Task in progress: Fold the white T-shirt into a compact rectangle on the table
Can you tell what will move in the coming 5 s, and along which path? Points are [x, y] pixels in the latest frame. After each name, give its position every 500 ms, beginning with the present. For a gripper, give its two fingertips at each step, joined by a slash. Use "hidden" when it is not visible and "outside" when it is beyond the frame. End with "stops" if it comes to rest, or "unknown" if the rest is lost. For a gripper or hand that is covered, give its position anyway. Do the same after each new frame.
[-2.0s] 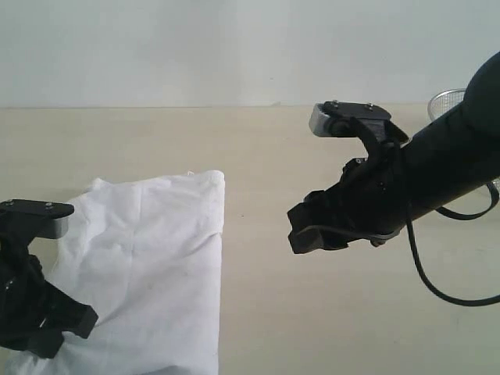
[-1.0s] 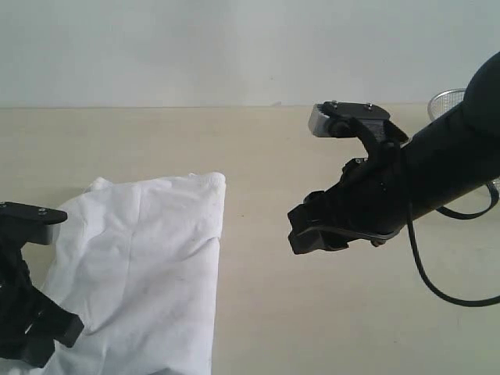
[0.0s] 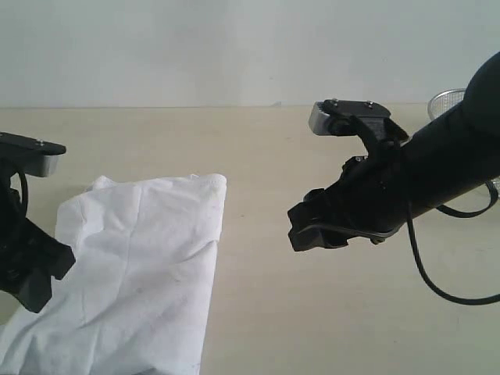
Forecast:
robot's left gripper: outside/[45, 304] [116, 251]/[120, 251] [76, 259]/[80, 260] [58, 281]/[62, 282] [38, 276]/[41, 278] [97, 247]/[101, 248] [98, 276]/[101, 277] [95, 275]/[99, 276] [93, 274]/[97, 275] [84, 270]/[87, 271] [74, 270]/[77, 271]
robot's right gripper: [288, 243]/[324, 234] [288, 243]/[324, 234] [288, 243]/[324, 234] [288, 244]/[324, 236] [293, 243]/[317, 237] [204, 280]/[205, 280] [159, 296]/[159, 296] [170, 325]/[170, 325] [167, 336]/[167, 336] [171, 346]/[171, 346] [164, 274]/[210, 268]

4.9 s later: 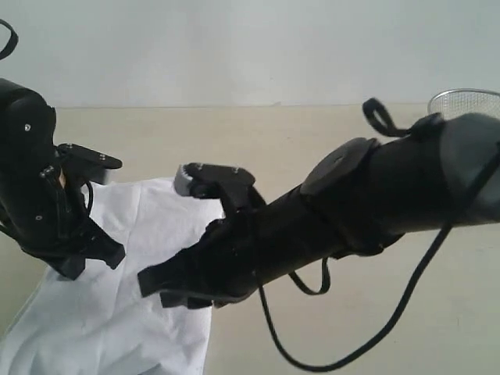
white T-shirt: [128, 283] [128, 283] [128, 283] [127, 283] [118, 283] [104, 279] [102, 248] [97, 220] [89, 198] [103, 193] [112, 190]
robot's left gripper: [75, 272]/[78, 274] [73, 270]/[77, 272] [76, 270]/[79, 272] [76, 270]/[79, 272] [76, 270]/[80, 272] [73, 251]/[77, 252] [6, 175]/[11, 176] outside outside outside outside
robot's right gripper: [157, 297]/[179, 292] [205, 238]/[253, 236] [184, 271]/[230, 280] [172, 282]/[214, 298] [154, 275]/[196, 292] [156, 285]/[157, 286] [139, 221]/[140, 222] [129, 193]/[130, 194] [124, 171]/[125, 172] [139, 164]/[141, 165] [145, 176]/[179, 184]

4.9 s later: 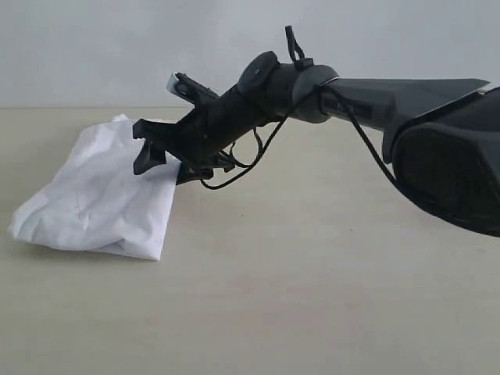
white T-shirt: [112, 190] [112, 190] [112, 190] [112, 190] [112, 190] [108, 189] [101, 188] stops
robot's left gripper: outside [13, 168]/[17, 169] [61, 170]/[65, 172] [123, 155]/[126, 157] [118, 165]/[120, 166] [99, 177]/[102, 178] [78, 180]/[81, 180] [107, 159]/[110, 159] [132, 219]/[135, 219] [124, 189]/[127, 189] [107, 186]/[110, 185]
robot's right gripper: [133, 167]/[167, 178] [173, 174]/[205, 177] [219, 192]/[224, 192] [273, 228]/[279, 227] [315, 227]/[320, 226] [324, 226]/[330, 224] [325, 229]/[330, 227] [325, 229]/[330, 227] [325, 230]/[330, 228] [334, 195]/[340, 193] [435, 213]/[440, 210]

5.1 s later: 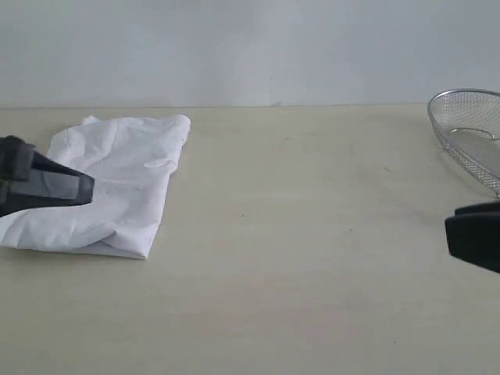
robot's left gripper: [87, 188]/[90, 188] outside outside outside outside outside stops
robot's right gripper: [444, 238]/[449, 234] [448, 258]/[453, 253] [448, 258]/[453, 253] [448, 258]/[453, 253] [448, 258]/[453, 253] [448, 258]/[453, 253] [448, 256]/[452, 251] [447, 255]/[452, 250] outside outside outside

